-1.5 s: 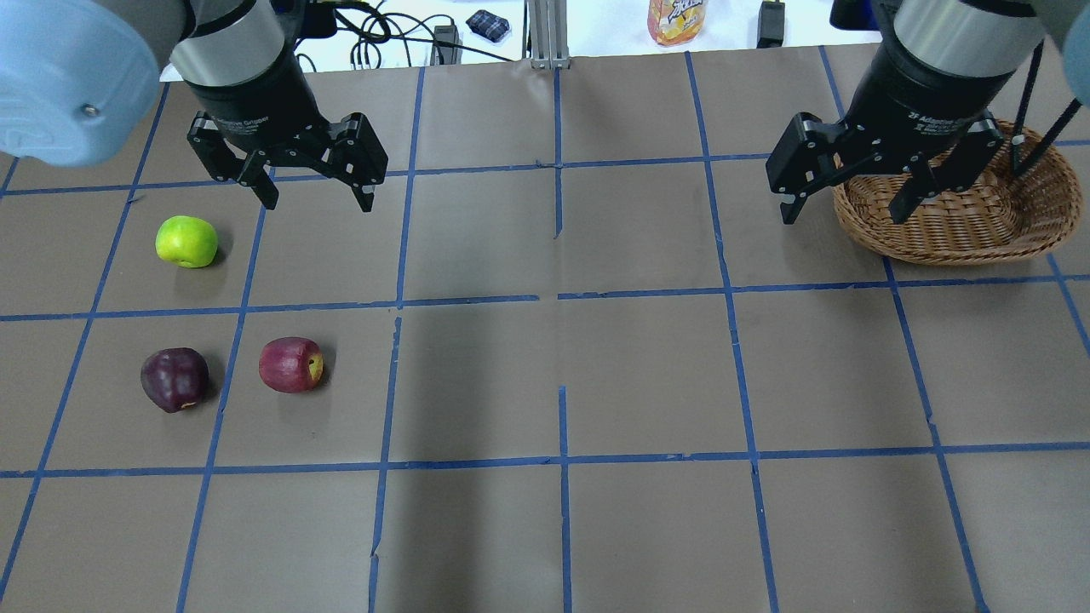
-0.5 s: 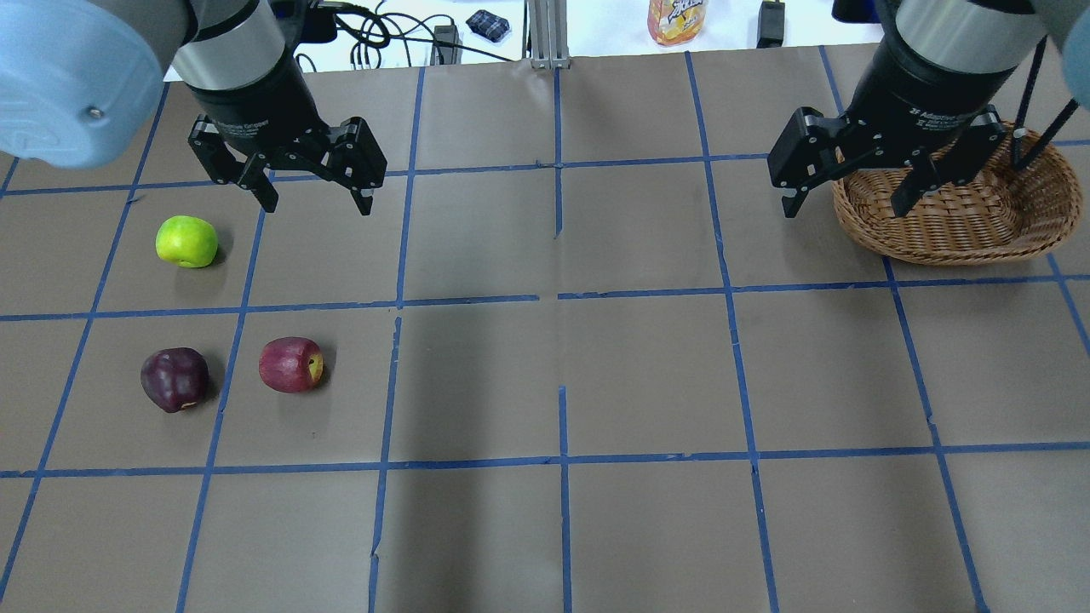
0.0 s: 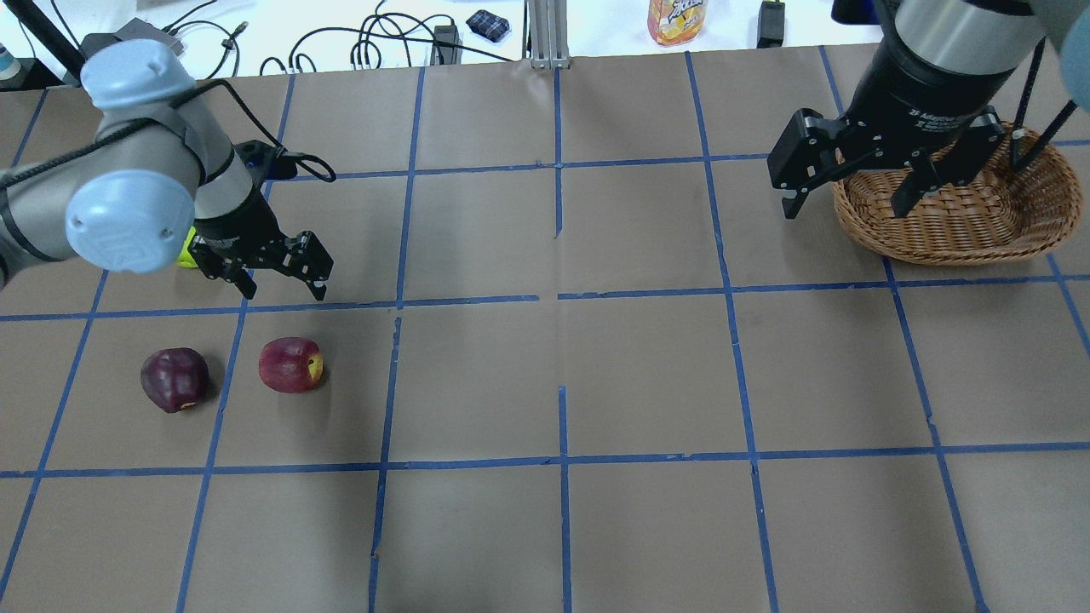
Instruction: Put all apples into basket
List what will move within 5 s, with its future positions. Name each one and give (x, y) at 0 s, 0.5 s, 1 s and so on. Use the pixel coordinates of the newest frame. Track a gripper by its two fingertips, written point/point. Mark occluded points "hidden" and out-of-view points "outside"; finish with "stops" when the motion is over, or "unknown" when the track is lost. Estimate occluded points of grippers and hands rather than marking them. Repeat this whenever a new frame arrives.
red apple: (291, 364) (291, 364) (291, 364) (311, 359) (377, 342) (446, 327) (533, 328) (583, 329) stops
robot's left gripper: (254, 292)/(319, 293) (264, 325)/(326, 326) (259, 345)/(319, 346) (261, 360)/(318, 360) (286, 342)/(328, 339) (429, 323)/(474, 313) (534, 323)/(581, 317) (562, 319)/(609, 316) (468, 281)/(534, 282) (274, 262)/(341, 273) (147, 299)/(209, 303)
robot's right gripper: (790, 210)/(890, 209) (790, 210)/(890, 209) (790, 209)/(890, 208) (790, 209)/(890, 209) (790, 212)/(889, 212) (788, 219)/(886, 219) (783, 228)/(880, 228) (783, 228)/(879, 228) (780, 241)/(874, 241) (715, 238)/(799, 244) (605, 265)/(678, 270)

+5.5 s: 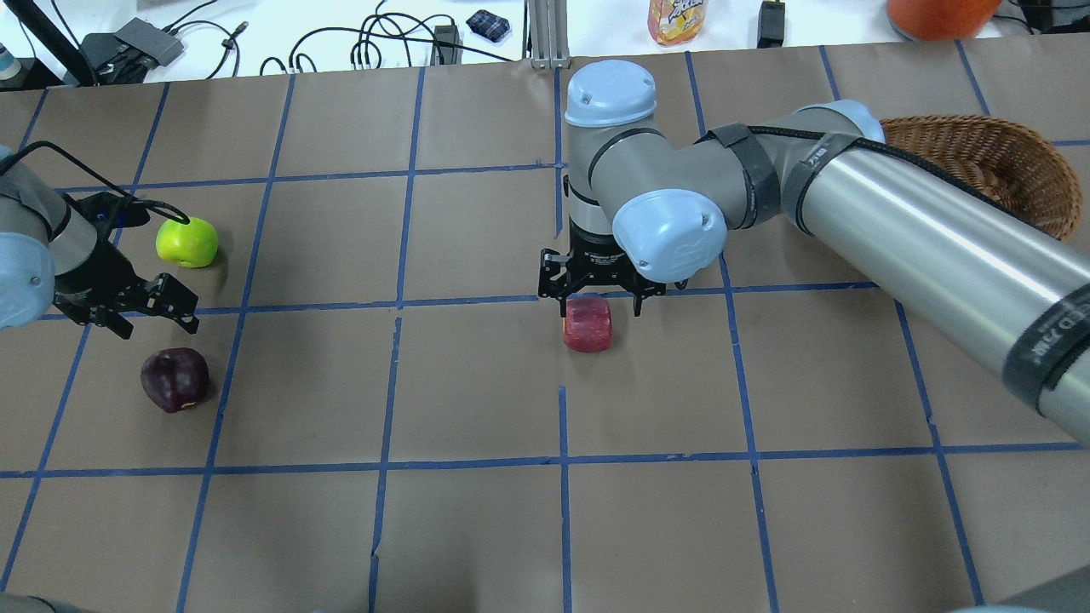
red apple: (586, 325) (586, 325) (586, 323) (615, 296) (721, 223) (852, 181) (942, 167) (940, 176) (945, 190) stops
dark purple apple: (175, 378) (175, 378) (177, 378) (180, 378) (182, 375) (239, 344) (389, 293) (465, 305) (556, 326) (578, 326) (588, 333)
robot's left gripper: (131, 331)/(193, 327) (132, 348)/(193, 339) (145, 366)/(205, 356) (153, 382)/(211, 372) (158, 386)/(209, 379) (187, 322)/(239, 325) (370, 295)/(424, 296) (492, 321)/(548, 317) (533, 339)/(588, 336) (529, 332)/(592, 328) (423, 270)/(488, 268)
robot's right gripper: (567, 311)/(634, 311) (556, 317)/(619, 317) (558, 330)/(618, 330) (569, 310)/(614, 310) (703, 221)/(756, 219) (893, 167)/(947, 162) (914, 171)/(963, 165) (920, 189)/(967, 183) (920, 198)/(971, 192) (914, 176)/(983, 167) (778, 168)/(851, 166)

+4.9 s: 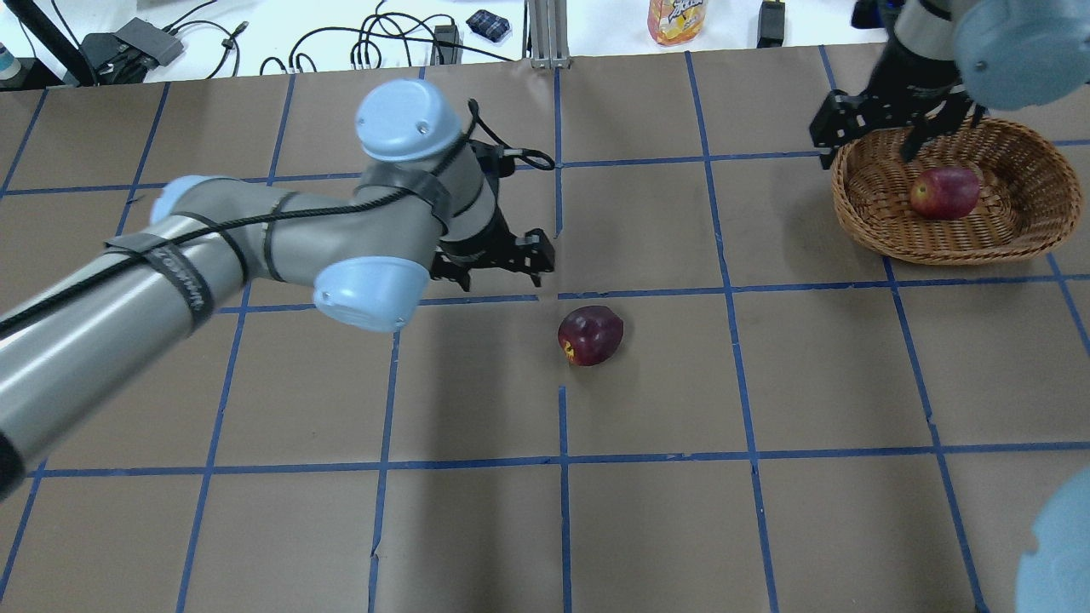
dark purple apple: (589, 334) (585, 330) (582, 327) (582, 327) (582, 327) (582, 327) (582, 327) (582, 325) (584, 320) (643, 266) (777, 194)
green apple: hidden hidden (187, 242) (187, 242) (187, 242) (187, 242) (189, 242) (221, 238) (259, 235) (327, 256) (437, 283)
robot's left gripper: (474, 288)/(538, 284) (274, 245)/(336, 246) (185, 227)/(243, 231) (151, 219)/(209, 224) (146, 221)/(202, 225) (161, 234)/(214, 237) (168, 244)/(218, 247) (180, 233)/(230, 234) (241, 239)/(296, 237) (320, 265)/(377, 259) (461, 294)/(520, 286)
robot's right gripper: (830, 163)/(904, 157) (666, 193)/(735, 207) (600, 228)/(657, 258) (579, 253)/(625, 291) (573, 283)/(618, 321) (563, 292)/(608, 330) (558, 310)/(603, 347) (549, 327)/(592, 363) (557, 315)/(595, 348) (624, 247)/(666, 281) (815, 169)/(876, 191)

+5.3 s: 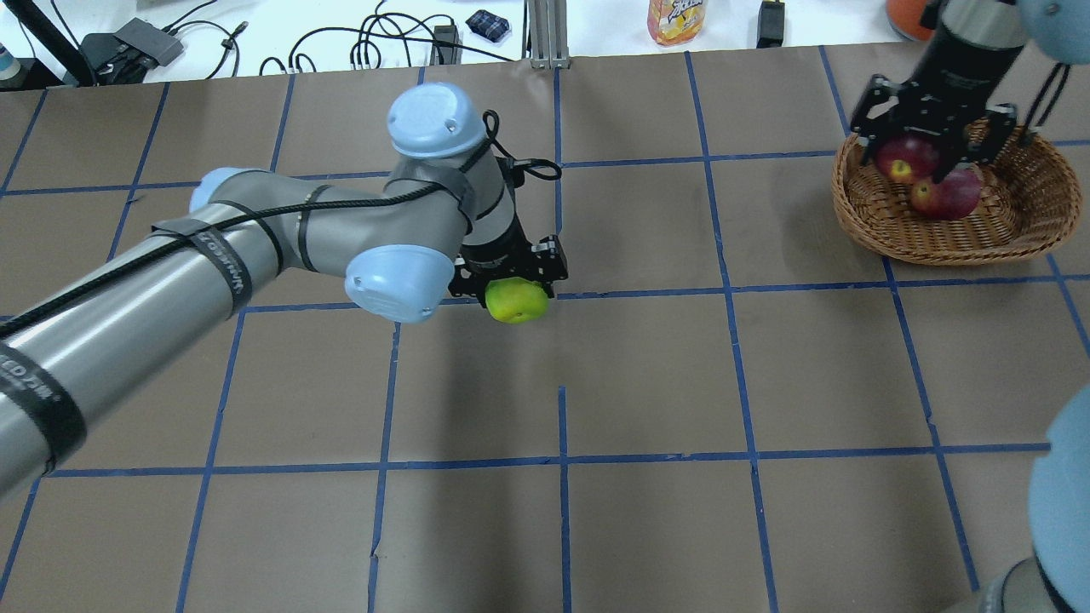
dark purple apple: (908, 158) (1020, 160) (1037, 170) (1031, 187) (1026, 203) stops
green apple: (516, 296) (565, 311) (577, 322) stops
robot's left gripper: (514, 309)/(572, 298) (540, 323)/(596, 314) (530, 306)/(593, 297) (442, 219)/(513, 212) (281, 174)/(369, 169) (219, 187)/(313, 177) (211, 190)/(307, 180) (209, 190)/(306, 179) (209, 190)/(306, 180) (218, 218)/(313, 210) (222, 234)/(317, 228)
robot's right gripper: (922, 163)/(990, 174) (1006, 175)/(1070, 174) (996, 183)/(1055, 180) (1017, 202)/(1077, 200) (1025, 203)/outside (933, 153)/(1008, 166) (697, 173)/(770, 185) (602, 241)/(668, 249) (566, 282)/(629, 291) (544, 308)/(606, 317) (542, 325)/(603, 333)

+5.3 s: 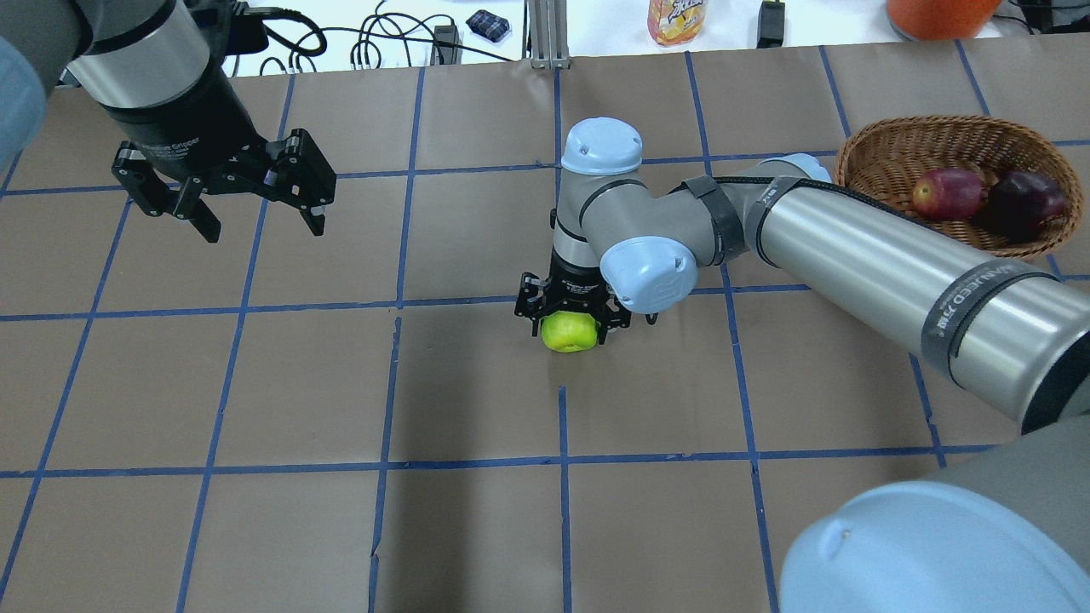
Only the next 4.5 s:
green apple: (571, 325) (568, 310) (584, 277) (782, 174) (857, 163) (882, 185) (908, 207) (910, 218) (895, 217) (892, 211)
robot's right gripper: (539, 331)/(599, 339) (538, 328)/(593, 334) (583, 251)/(641, 256) (756, 161)/(822, 161) (887, 173)/(954, 169) (885, 189)/(947, 186) (882, 195)/(950, 192) (910, 166)/(993, 166) (845, 200)/(942, 215) (779, 236)/(875, 250)

